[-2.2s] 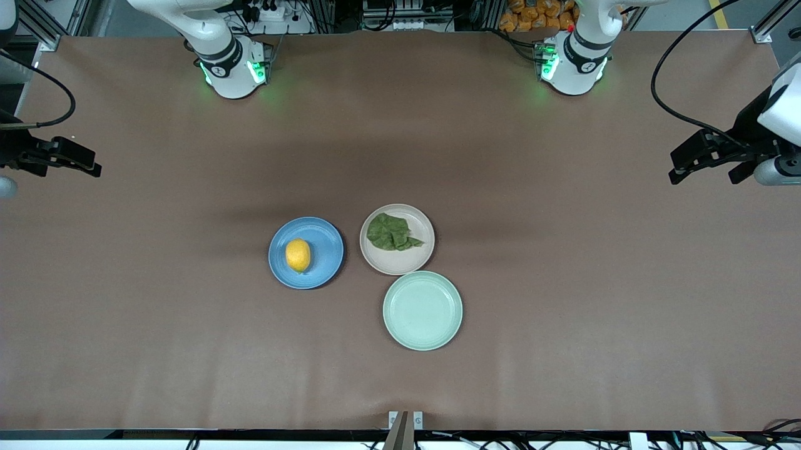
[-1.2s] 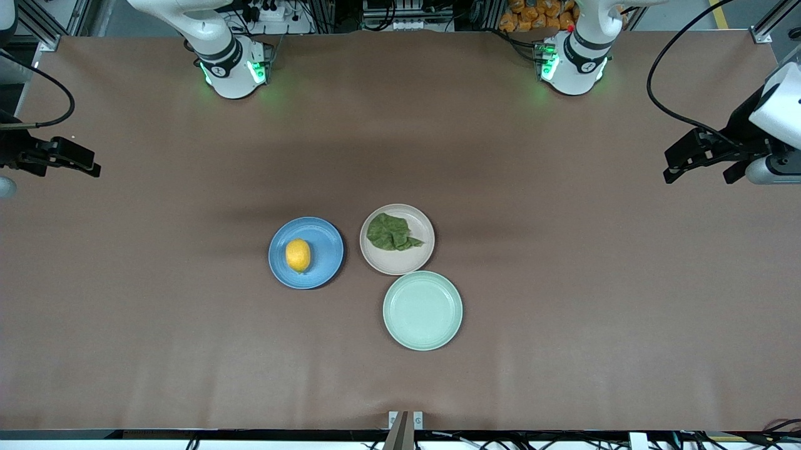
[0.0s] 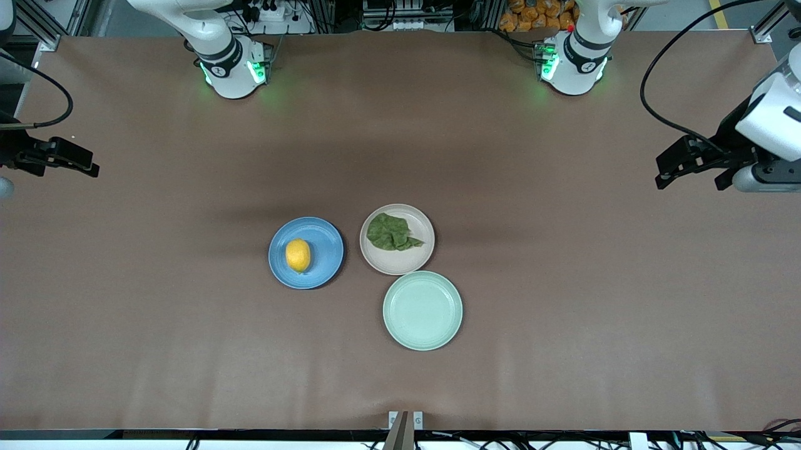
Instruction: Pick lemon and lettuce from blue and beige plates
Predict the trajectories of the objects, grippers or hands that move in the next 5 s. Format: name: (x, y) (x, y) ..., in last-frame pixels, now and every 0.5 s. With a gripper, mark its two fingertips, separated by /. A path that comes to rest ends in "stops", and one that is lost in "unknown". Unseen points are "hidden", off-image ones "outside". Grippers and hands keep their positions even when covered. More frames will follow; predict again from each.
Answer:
robot's left gripper: (660, 185)/(715, 185) (661, 196)/(715, 196) (665, 197)/(719, 196) (656, 201)/(709, 201) (623, 212)/(673, 212) (582, 218)/(630, 218) (528, 234)/(573, 232) (480, 245)/(521, 243) (431, 246)/(469, 245) (404, 249)/(440, 250) (392, 247)/(427, 247)
robot's right gripper: (46, 171)/(96, 172) (46, 171)/(96, 172) (45, 171)/(95, 172) (44, 171)/(94, 172) (44, 171)/(94, 172) (44, 171)/(94, 172) (44, 171)/(94, 172) (44, 171)/(94, 172) (44, 171)/(94, 172) (48, 172)/(97, 172) (81, 185)/(128, 182)

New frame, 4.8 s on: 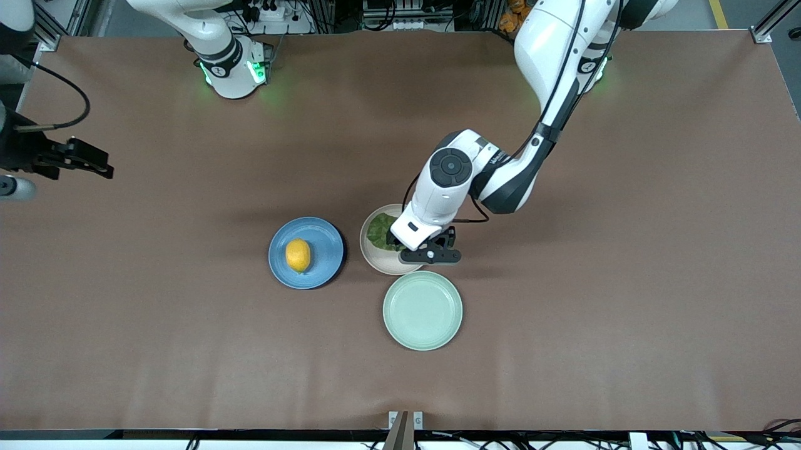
green lettuce leaf: (393, 233) (393, 233) (393, 233) (393, 233) (393, 233) (394, 234) (397, 238) (413, 245) (452, 258) (503, 271) (557, 281)
robot's left gripper: (397, 248)/(432, 248) (383, 243)/(417, 244) (376, 234)/(409, 236) (378, 232)/(409, 234) (380, 233)/(411, 236) (391, 237)/(401, 238) (397, 237)/(398, 237) (410, 240)/(411, 240) (444, 255)/(445, 255) (496, 275)/(497, 275) (555, 287)/(556, 287)
robot's right gripper: (60, 174)/(109, 173) (119, 205)/(164, 204) (185, 234)/(226, 235) (221, 247)/(259, 248) (240, 252)/(277, 252) (250, 261)/(286, 259) (262, 267)/(297, 264) (271, 263)/(305, 261) (278, 260)/(312, 258) (282, 258)/(314, 257) (290, 259)/(315, 258)

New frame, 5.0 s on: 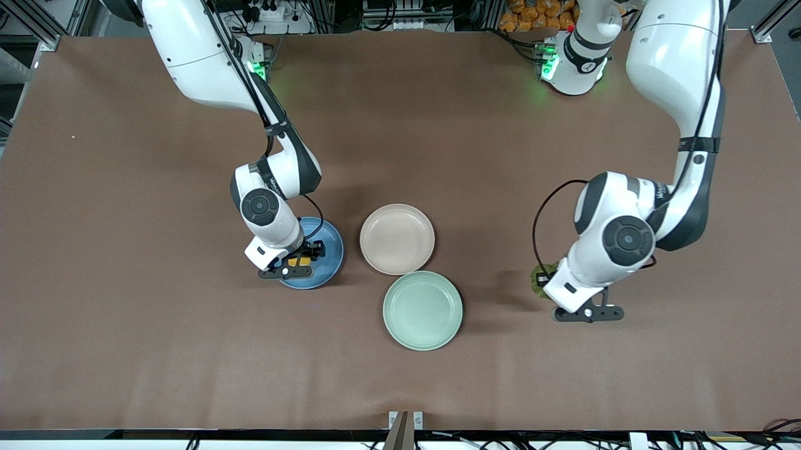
yellow lemon: (298, 255) (298, 255) (286, 259) (234, 265) (194, 268) (172, 263) (162, 254) (151, 245) (164, 245) (180, 246) (190, 248)
robot's left gripper: (555, 287)/(556, 287) (553, 281)/(580, 280) (564, 259)/(603, 256) (588, 223)/(627, 217) (599, 218)/(641, 212) (624, 218)/(672, 215) (641, 186)/(694, 187) (647, 169)/(703, 170) (636, 164)/(693, 167) stops
robot's right gripper: (289, 259)/(315, 258) (292, 259)/(312, 258) (278, 259)/(299, 259) (227, 268)/(250, 265) (192, 272)/(215, 267) (155, 274)/(179, 268) (130, 264)/(153, 261) (144, 250)/(166, 248) (161, 245)/(182, 243) (176, 251)/(196, 249) (189, 252)/(208, 251)

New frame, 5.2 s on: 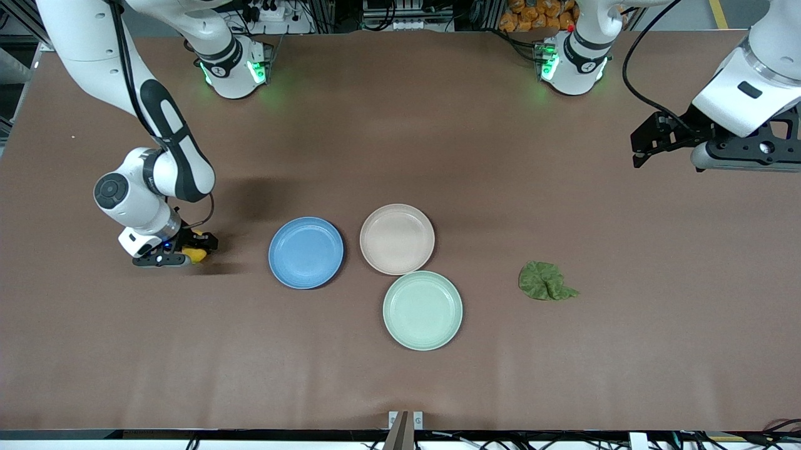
robot's right gripper: (190, 252)/(209, 252) (182, 254)/(214, 252) (173, 252)/(205, 249) (136, 248)/(171, 244) (89, 243)/(130, 238) (61, 219)/(108, 212) (61, 196)/(109, 191) (57, 178)/(106, 174) (45, 167)/(97, 164) (45, 163)/(97, 160) (40, 163)/(93, 161)

